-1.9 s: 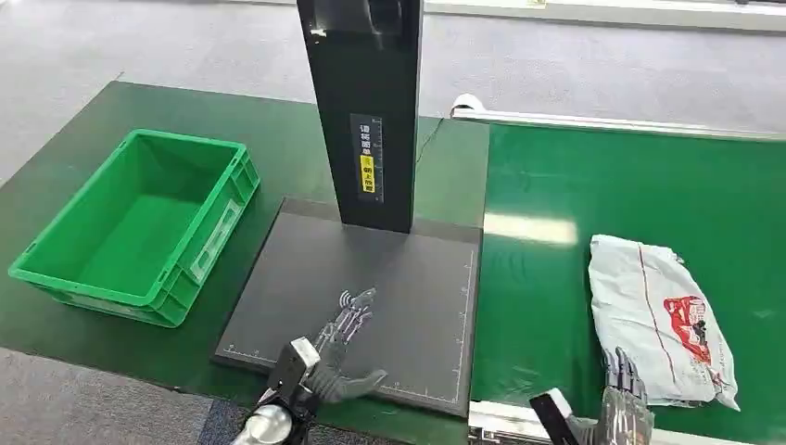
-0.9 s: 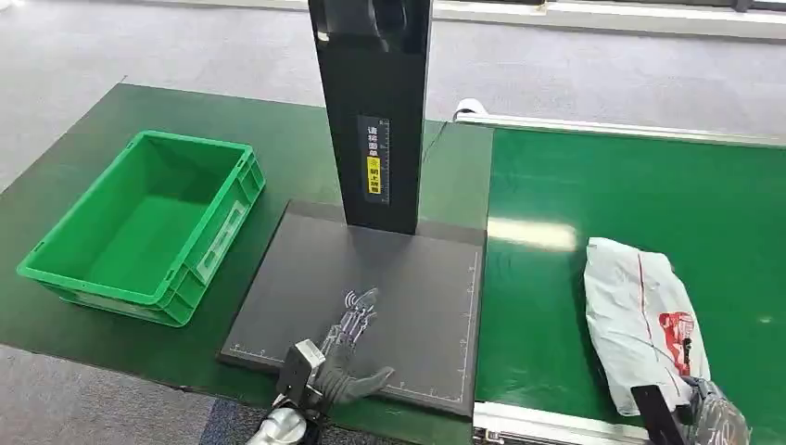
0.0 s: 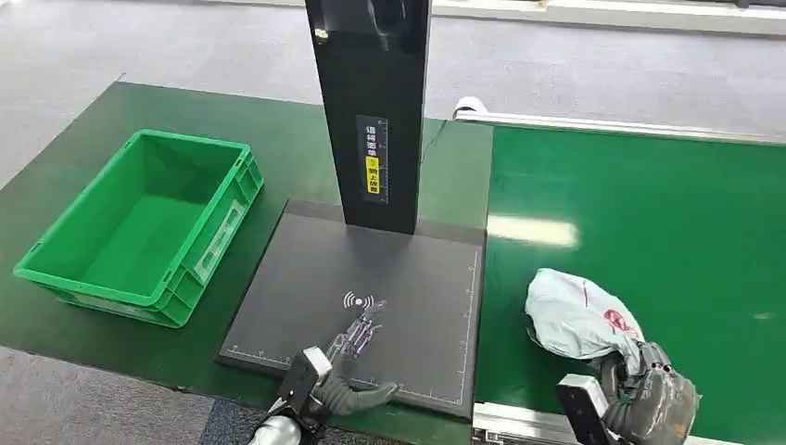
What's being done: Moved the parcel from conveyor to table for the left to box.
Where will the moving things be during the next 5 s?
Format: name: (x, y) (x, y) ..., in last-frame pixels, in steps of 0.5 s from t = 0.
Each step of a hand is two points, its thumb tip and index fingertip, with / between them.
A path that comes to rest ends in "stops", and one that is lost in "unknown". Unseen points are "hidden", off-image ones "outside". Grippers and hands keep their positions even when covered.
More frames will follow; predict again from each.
white plastic parcel with red print: (586, 320) (564, 305) (511, 289) (477, 301) (443, 312) (430, 310) (415, 304) (399, 296) (400, 284) stops
left robot hand: (397, 387)/(384, 302) (397, 388)/(387, 302) (387, 381)/(373, 297) (357, 363)/(334, 277) (330, 345)/(300, 258) (333, 346)/(305, 258) (340, 341)/(315, 252) (348, 334)/(327, 245) (343, 341)/(318, 253) (332, 345)/(303, 258) (323, 349)/(292, 261)
right robot hand: (612, 358)/(632, 344) (607, 321)/(628, 302) (518, 299)/(540, 270) (461, 313)/(483, 284) (405, 325)/(425, 296) (384, 326)/(403, 298) (363, 323)/(378, 287) (343, 320)/(351, 273) (373, 315)/(416, 235) (434, 317)/(484, 225) (450, 302)/(511, 226)

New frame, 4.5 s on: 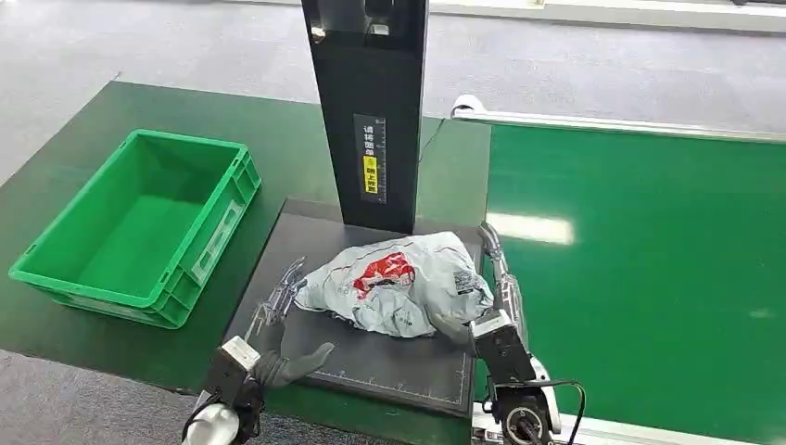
white plastic parcel with red print: (395, 285) (394, 285) (394, 285) (394, 285) (394, 285) (397, 284) (408, 278) (407, 279) (404, 280) (377, 266) (279, 208)
left robot hand: (332, 345)/(303, 258) (323, 349)/(292, 261) (309, 347)/(276, 259) (312, 347)/(281, 258) (341, 353)/(318, 262) (367, 354)/(354, 262) (377, 334)/(382, 255) (362, 319)/(380, 275) (349, 311)/(368, 287) (314, 273)/(329, 249) (202, 205)/(210, 179)
right robot hand: (434, 317)/(484, 225) (450, 302)/(511, 226) (510, 323)/(574, 272) (518, 337)/(581, 288) (515, 334)/(578, 285) (512, 331)/(575, 281) (510, 324)/(574, 272) (509, 318)/(573, 266) (507, 321)/(569, 269) (512, 325)/(575, 275) (518, 330)/(581, 282)

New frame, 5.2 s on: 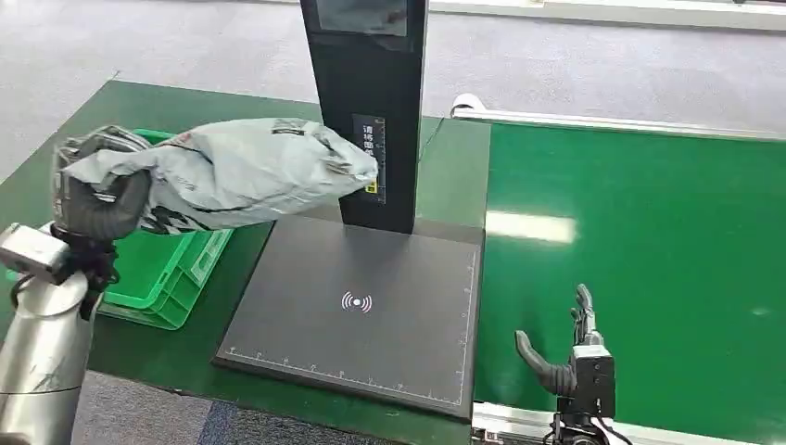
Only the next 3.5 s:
white plastic parcel with red print: (224, 176) (143, 157) (147, 175) (149, 183) (125, 183) (109, 189) (124, 215) (138, 228)
left robot hand: (142, 176)/(147, 150) (56, 162)/(58, 138) (87, 181)/(73, 161) (97, 187)/(88, 170) (79, 186)/(61, 169) (65, 189)/(36, 167) (73, 204)/(20, 161) (109, 193)/(22, 125)
right robot hand: (519, 333)/(582, 286) (502, 331)/(560, 280) (495, 330)/(553, 276) (496, 337)/(555, 283) stops

